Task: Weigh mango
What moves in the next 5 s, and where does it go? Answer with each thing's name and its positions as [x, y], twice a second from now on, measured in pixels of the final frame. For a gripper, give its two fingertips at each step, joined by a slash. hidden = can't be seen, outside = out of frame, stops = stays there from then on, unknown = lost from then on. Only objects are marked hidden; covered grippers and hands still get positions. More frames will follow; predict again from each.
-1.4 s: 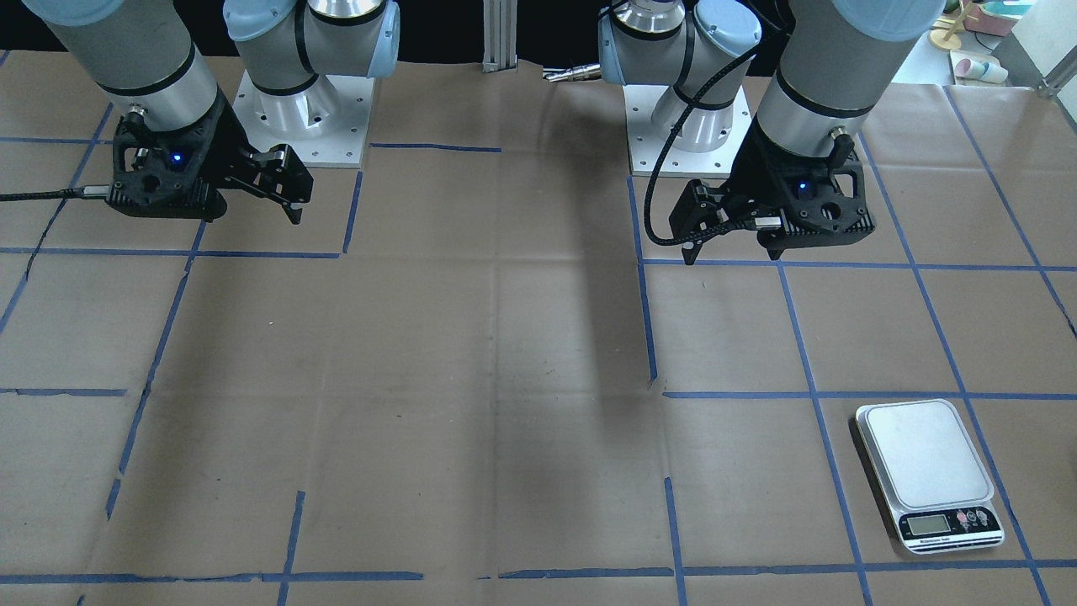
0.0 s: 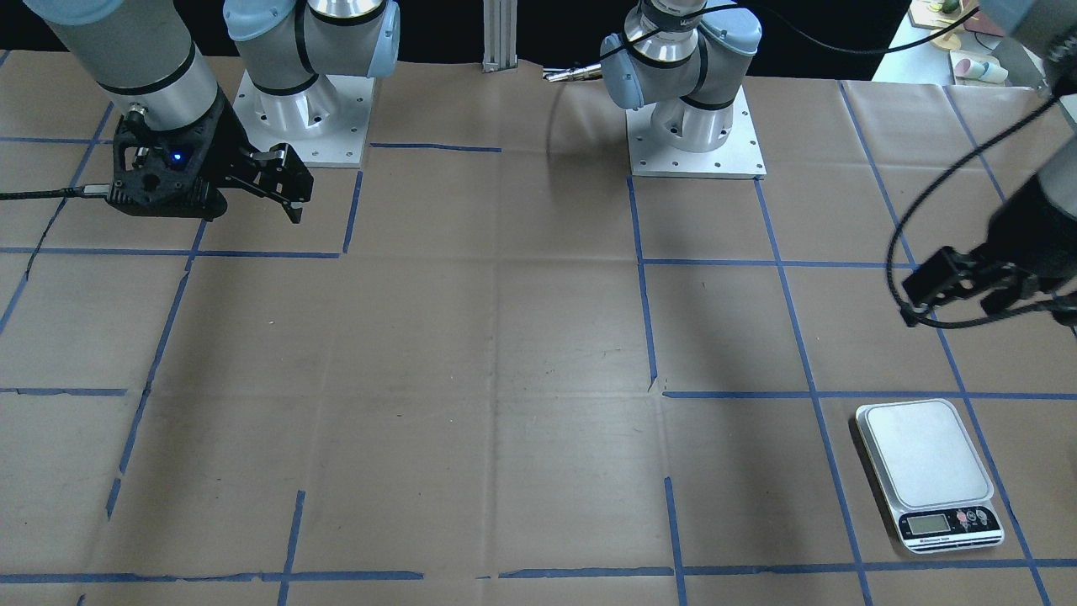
red-yellow mango: hidden hidden hidden hidden hidden hidden hidden hidden hidden [1013, 448] [960, 449]
robot's left gripper: [974, 313]/[900, 321] outside outside outside outside outside outside outside outside [990, 442]/[951, 446] [963, 453]/[924, 457]

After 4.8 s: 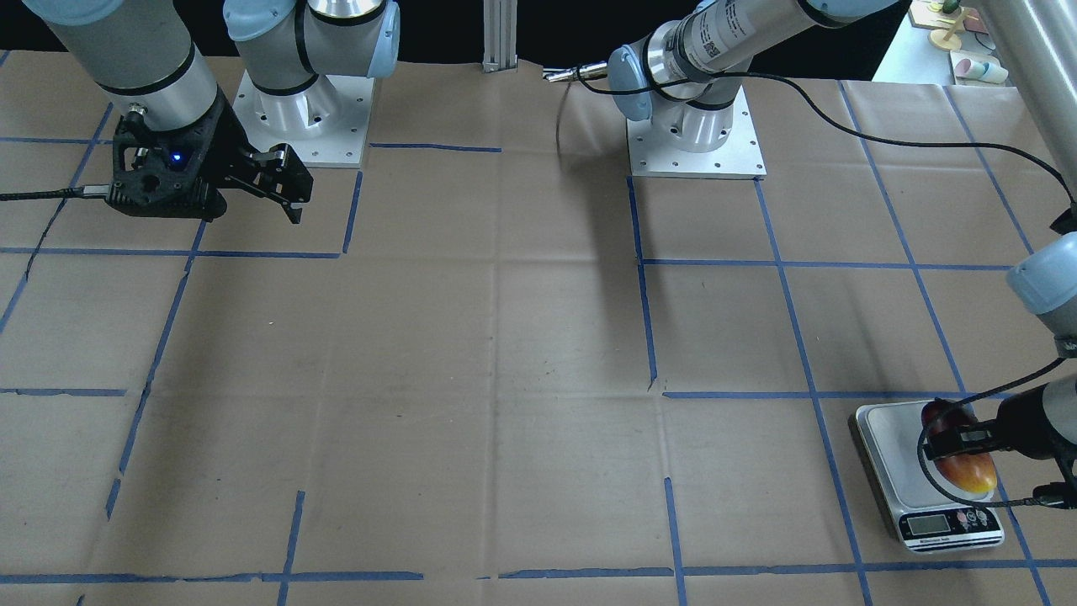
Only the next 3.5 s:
robot's left gripper: [965, 450]/[926, 454] [974, 460]/[930, 465] [1029, 406]/[964, 416] [949, 309]/[879, 325] [804, 267]/[731, 283] [751, 248]/[678, 256] stops

